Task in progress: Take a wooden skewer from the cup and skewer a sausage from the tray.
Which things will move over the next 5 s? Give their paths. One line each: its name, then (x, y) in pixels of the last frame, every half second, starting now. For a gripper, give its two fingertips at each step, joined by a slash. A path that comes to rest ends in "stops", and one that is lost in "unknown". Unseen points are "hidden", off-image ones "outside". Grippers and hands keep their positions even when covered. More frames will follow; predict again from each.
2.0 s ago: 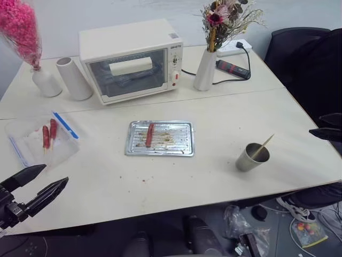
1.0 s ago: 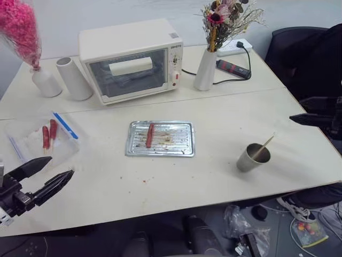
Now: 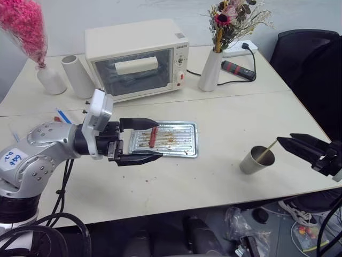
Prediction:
wooden skewer: (264, 153) (266, 154) (267, 154) (267, 155) (274, 144) (294, 93) (204, 95) (192, 93) (188, 92) (185, 90) (177, 90)
metal tray: (164, 139) (165, 139) (165, 140) (165, 140) (166, 140) (167, 140) (170, 138) stops
left gripper: (159, 124)/(163, 155) (167, 122)/(171, 153) (170, 123)/(174, 153) (170, 122)/(174, 152) (170, 119)/(175, 150) (170, 112)/(178, 142) (169, 94)/(188, 118) (172, 93)/(191, 113) (179, 95)/(187, 104) (180, 92)/(183, 96) (174, 90)/(176, 95)
right gripper: (276, 138)/(290, 134) (266, 147)/(275, 148) (260, 145)/(267, 147) (264, 142)/(267, 142) (274, 131)/(275, 130) (299, 72)/(301, 70) (212, 75)/(214, 73) (200, 73)/(202, 71) (197, 71)/(199, 69) (198, 69)/(198, 64) (200, 72)/(199, 54)

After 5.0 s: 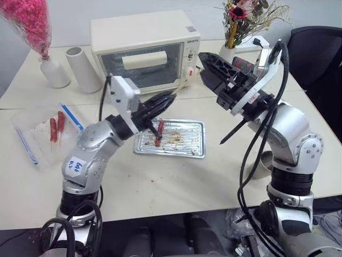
wooden skewer: (177, 90) (108, 103) (98, 112) (98, 111) (98, 107) (97, 105) (96, 104) (96, 104) (106, 121) (120, 143) (131, 145)
red sausage: (159, 134) (156, 134) (155, 135) (149, 135) (146, 135) (145, 135) (147, 132) (146, 132) (162, 133) (184, 131) (181, 131)
metal tray: (170, 138) (167, 138) (166, 138) (160, 138) (157, 138) (156, 137) (155, 138) (155, 138) (155, 138) stops
left gripper: (174, 90)/(176, 95) (103, 105)/(106, 109) (91, 115)/(94, 119) (91, 114)/(95, 118) (92, 110)/(95, 114) (91, 108)/(94, 112) (90, 107)/(93, 111) (90, 106)/(93, 110) (98, 122)/(101, 127) (110, 143)/(112, 148) (119, 145)/(121, 150)
right gripper: (200, 72)/(199, 54) (158, 111)/(175, 102) (148, 133)/(161, 124) (144, 139)/(157, 130) (140, 143)/(152, 132) (139, 141)/(150, 132) (144, 137)/(149, 131) (143, 135)/(147, 130) (163, 136)/(164, 130) (188, 135)/(187, 128) (186, 135)/(185, 128)

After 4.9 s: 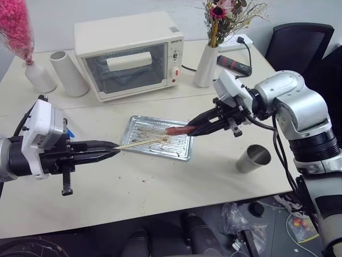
wooden skewer: (131, 145) (132, 143) (131, 143) (131, 143) (136, 143) (141, 142) (138, 137) (131, 131) (63, 122) (40, 139) (37, 149)
red sausage: (182, 130) (178, 135) (180, 136) (179, 138) (176, 139) (174, 140) (166, 133) (157, 123) (75, 104) (45, 125) (32, 135)
left gripper: (119, 145)/(121, 150) (120, 143)/(122, 148) (120, 142)/(121, 148) (120, 142)/(121, 148) (125, 142)/(126, 147) (130, 141)/(130, 147) (126, 137)/(128, 142) (120, 132)/(122, 137) (58, 129)/(62, 132) (18, 135)/(30, 132) (2, 138)/(15, 134)
right gripper: (186, 134)/(185, 127) (184, 139)/(182, 130) (186, 140)/(184, 132) (185, 142)/(183, 134) (182, 144)/(181, 135) (179, 146)/(178, 135) (179, 145)/(175, 130) (180, 143)/(172, 124) (182, 119)/(177, 99) (178, 116)/(173, 96) (183, 116)/(178, 90)

